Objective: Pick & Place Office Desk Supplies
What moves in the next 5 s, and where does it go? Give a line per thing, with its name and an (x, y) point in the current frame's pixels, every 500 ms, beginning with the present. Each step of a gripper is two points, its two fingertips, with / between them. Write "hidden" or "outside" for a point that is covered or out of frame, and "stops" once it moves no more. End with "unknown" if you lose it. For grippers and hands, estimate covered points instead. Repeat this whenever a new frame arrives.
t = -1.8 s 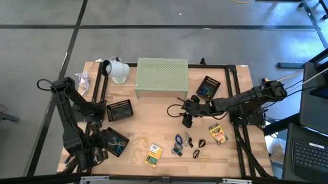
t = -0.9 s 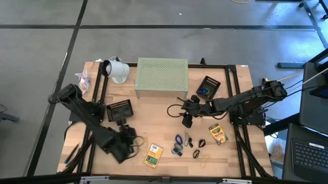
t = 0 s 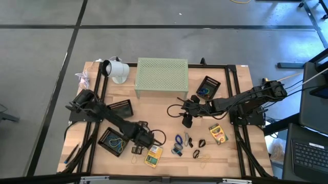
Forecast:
yellow rubber band: hidden hidden (151, 130) (156, 129) (154, 141) (133, 151) (123, 148) (116, 143) (116, 142) hidden hidden
robot's left gripper: (144, 138)/(144, 141) (146, 139)/(146, 139) (155, 125)/(155, 125) (160, 122)/(160, 122) (158, 136)/(158, 136) (133, 150)/(133, 150) (114, 142)/(114, 143) (109, 139)/(109, 140) (105, 137)/(107, 140) (127, 137)/(128, 142) (140, 149)/(140, 154)

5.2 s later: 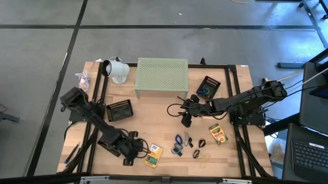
yellow rubber band: hidden hidden hidden hidden hidden (156, 127) (158, 119) hidden hidden (121, 142) (120, 141)
robot's left gripper: (139, 149)/(138, 154) (140, 148)/(139, 151) (141, 149)/(141, 149) (150, 147)/(150, 147) (159, 133)/(159, 133) (158, 116)/(158, 116) (163, 114)/(163, 114) (150, 131)/(150, 131) (115, 134)/(115, 134) (113, 136)/(113, 137) (111, 138)/(111, 138)

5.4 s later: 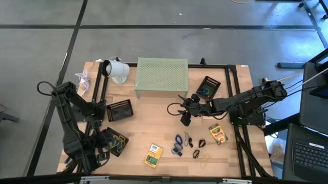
yellow crayon box: (154, 156) (154, 156) (154, 156) (154, 156) (154, 156) (154, 156) (154, 156) (154, 154) (154, 141) (156, 109) (156, 107)
robot's left gripper: (109, 137)/(109, 137) (107, 138)/(108, 138) (113, 136)/(114, 140) (134, 137)/(135, 142) (144, 151)/(142, 156) (148, 162)/(146, 166) (150, 161)/(148, 164) (149, 161)/(149, 161) (155, 140)/(155, 140) (149, 112)/(149, 112) (153, 109)/(153, 109)

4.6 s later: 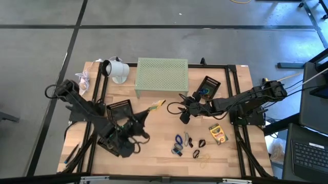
yellow crayon box: (156, 106) (156, 107) hidden hidden hidden hidden hidden hidden (121, 112) stops
robot's left gripper: (149, 110)/(149, 110) (151, 107)/(151, 107) (125, 103)/(125, 103) (115, 107)/(115, 107) (117, 108)/(118, 109) (118, 104)/(120, 107) (122, 97)/(124, 100) (151, 117)/(151, 120) (152, 124)/(153, 129) (153, 127)/(154, 131) (153, 127)/(154, 131)
robot's right gripper: (178, 108)/(181, 103) (178, 108)/(181, 103) (178, 108)/(181, 103) (178, 108)/(181, 103) (178, 108)/(181, 103) (178, 108)/(181, 103) (178, 108)/(181, 103) (180, 128)/(181, 122) (186, 142)/(185, 136) (180, 140)/(180, 134) (176, 137)/(176, 132)

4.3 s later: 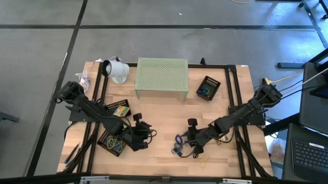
coiled blue cable: (179, 139) (179, 139) (178, 138) (178, 137) (179, 126) (180, 115) (181, 104) (192, 97) (200, 91) hidden hidden
robot's left gripper: (152, 127)/(153, 131) (153, 127)/(154, 131) (153, 127)/(154, 131) (153, 127)/(154, 131) (153, 124)/(155, 127) stops
robot's right gripper: (184, 141)/(183, 135) (178, 139)/(178, 133) (176, 136)/(176, 133) (176, 135)/(176, 134) (175, 122)/(175, 121) (177, 117)/(177, 117) (182, 101)/(183, 101) (201, 91)/(202, 90) (212, 84)/(213, 83) (208, 85)/(214, 82) (204, 95)/(209, 90)

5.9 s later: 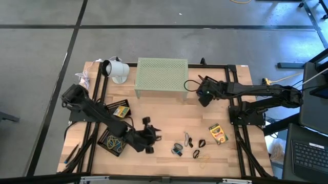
coiled gray cable: (177, 148) (177, 148) (177, 148) (177, 148) (177, 147) (177, 147) (177, 146) (176, 143) (177, 141) (177, 141) (177, 136)
robot's left gripper: (162, 131)/(162, 136) (176, 139)/(175, 145) (180, 142)/(178, 148) (180, 142)/(179, 146) (180, 144)/(180, 144) (181, 143)/(180, 145) (182, 142)/(181, 145) (182, 140)/(181, 144) (182, 144)/(182, 144) (177, 145)/(175, 149) (177, 139)/(176, 144)

